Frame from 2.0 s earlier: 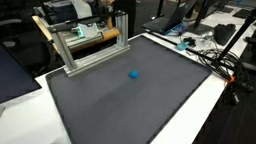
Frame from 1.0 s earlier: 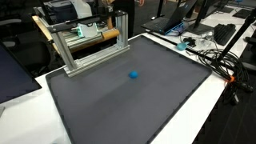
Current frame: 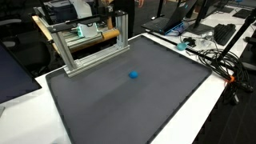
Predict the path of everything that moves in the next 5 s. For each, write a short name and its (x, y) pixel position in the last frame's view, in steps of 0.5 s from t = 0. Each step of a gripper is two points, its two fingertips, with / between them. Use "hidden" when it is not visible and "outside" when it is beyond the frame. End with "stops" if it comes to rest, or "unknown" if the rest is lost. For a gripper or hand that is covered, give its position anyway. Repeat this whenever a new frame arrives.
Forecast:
gripper: outside outside (99, 1)/outside (100, 7)/(115, 5) (101, 9)/(115, 7) (102, 10)/(116, 8) (103, 10)/(116, 8) (103, 11)/(117, 9) (102, 11)/(115, 10) (101, 11)/(114, 10) (103, 12)/(113, 11)

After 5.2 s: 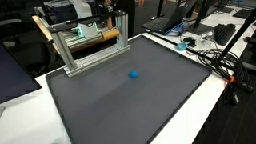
wooden roller: (110, 30) (113, 31) (116, 32) (127, 37) (137, 42) (137, 49) (136, 58) (133, 64) (133, 66) stops
gripper: (103, 12)/(112, 11) (105, 13)/(111, 12) (110, 13)/(116, 12) (123, 13)/(130, 12) (133, 21)/(140, 20) (133, 25)/(141, 24) (132, 39)/(140, 37) (129, 48)/(137, 46) (129, 50)/(137, 48) stops

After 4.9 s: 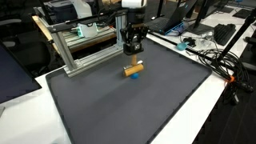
gripper: (131, 50)/(138, 49) (131, 51)/(138, 49) (131, 52)/(138, 50) (131, 53)/(139, 51) (131, 53)/(139, 51) (132, 54)/(139, 52) (132, 54)/(139, 52) stops

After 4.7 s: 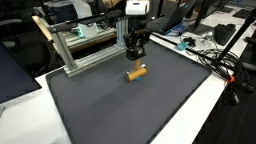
wooden roller: (137, 71) (136, 71) (136, 70) (135, 70) (135, 70) (134, 69) (134, 69) (134, 69) (133, 69) (129, 67) (126, 65)
gripper: (134, 56)/(141, 53) (133, 55)/(140, 53) (134, 55)/(140, 53) (133, 55)/(140, 53) (133, 55)/(139, 53) (132, 55)/(139, 53) (132, 55)/(139, 52) (132, 55)/(139, 53) (132, 55)/(138, 53) (128, 54)/(135, 52) (125, 52)/(131, 50)

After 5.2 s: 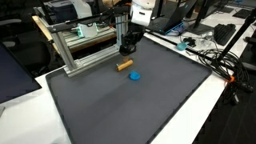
wooden roller: (125, 64) (132, 58) (138, 52) (142, 48) (147, 45) (147, 46) (141, 56) (137, 63) (137, 67) (136, 70) (136, 71)
gripper: (126, 51)/(131, 49) (131, 39)/(135, 36) (141, 24)/(147, 21) (138, 26)/(148, 24) (143, 22)/(154, 21) (143, 24)/(153, 24) (138, 35)/(148, 35) (132, 45)/(141, 46) (133, 49)/(142, 51) (133, 53)/(141, 55) (132, 54)/(141, 56)

